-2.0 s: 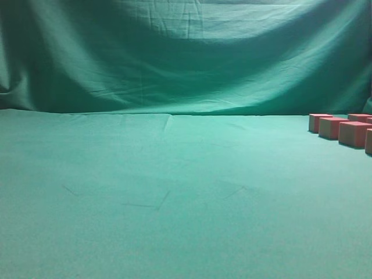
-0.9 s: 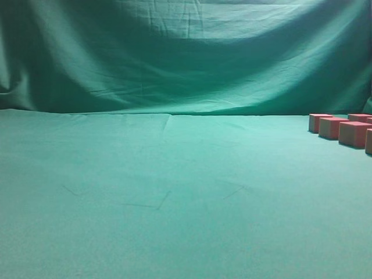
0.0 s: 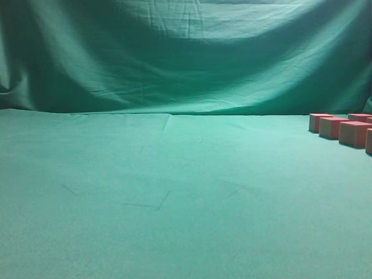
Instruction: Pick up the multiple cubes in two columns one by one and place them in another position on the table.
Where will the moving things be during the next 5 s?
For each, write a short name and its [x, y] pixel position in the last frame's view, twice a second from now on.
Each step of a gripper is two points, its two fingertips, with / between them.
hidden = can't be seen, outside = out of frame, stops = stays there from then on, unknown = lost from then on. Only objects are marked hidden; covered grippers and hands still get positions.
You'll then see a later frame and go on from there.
pink cube: hidden hidden hidden hidden hidden hidden hidden hidden [303, 76] [238, 82] [234, 106]
black gripper: outside outside outside outside outside outside outside outside [285, 84]/[314, 80] [225, 90]/[246, 86] [221, 114]/[241, 110]

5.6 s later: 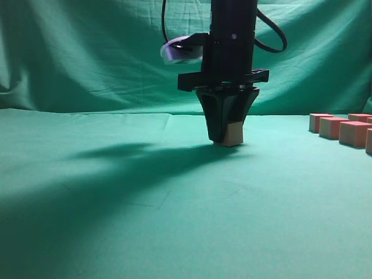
pink cube: hidden hidden hidden hidden hidden hidden hidden hidden [327, 0] [258, 52] [189, 105]
black gripper: [217, 141]/[236, 137] [209, 143]/[242, 134] outside outside outside outside outside outside outside outside [176, 112]/[187, 109]

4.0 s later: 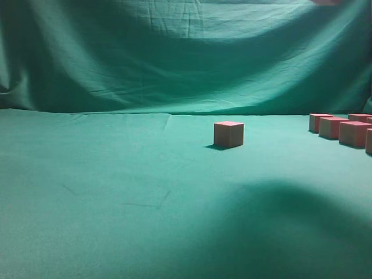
pink cube: [327, 0] [258, 52] [189, 105] [192, 124] [192, 130] [188, 130] [191, 130] stops
black gripper: outside outside [176, 112]/[187, 109] [185, 128]/[196, 124] [184, 134]/[195, 130] [180, 134]/[191, 130] [184, 134]/[194, 130] [186, 135]/[196, 130] outside outside outside

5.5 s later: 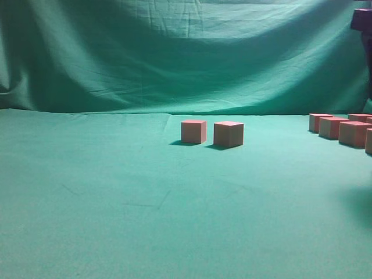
pink cube: [371, 142] hidden hidden [281, 57] [152, 67] [151, 113] [157, 127] [158, 131] [157, 132] stops
black gripper: outside [367, 137]/[371, 133] [338, 118]/[352, 111] [267, 65]/[294, 59] [136, 74]/[165, 72] [139, 121]/[164, 117] [145, 135]/[170, 131] [144, 138]/[171, 134] [135, 138]/[170, 133] [132, 123]/[171, 116] [135, 80]/[173, 73]

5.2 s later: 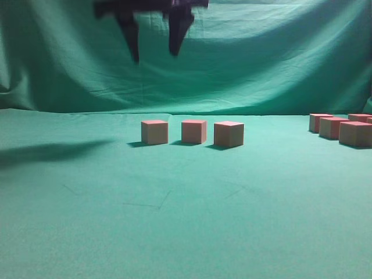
pink cube: hidden hidden hidden hidden hidden hidden [326, 70] [185, 79] [132, 110] [128, 125] [132, 132]
black gripper: [136, 63]/[174, 56] outside outside outside outside outside [311, 74]/[335, 70] [167, 81]/[203, 84] [115, 111]/[147, 117] [113, 127]/[144, 131] [117, 134]/[147, 137]

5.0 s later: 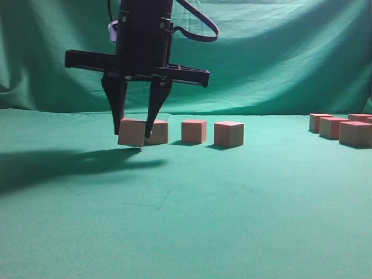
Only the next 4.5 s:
black gripper: [117, 134]/[147, 138] [115, 135]/[146, 138] [107, 143]/[154, 147] [91, 105]/[154, 113] outside outside outside outside [334, 125]/[371, 123] [339, 131]/[368, 127]

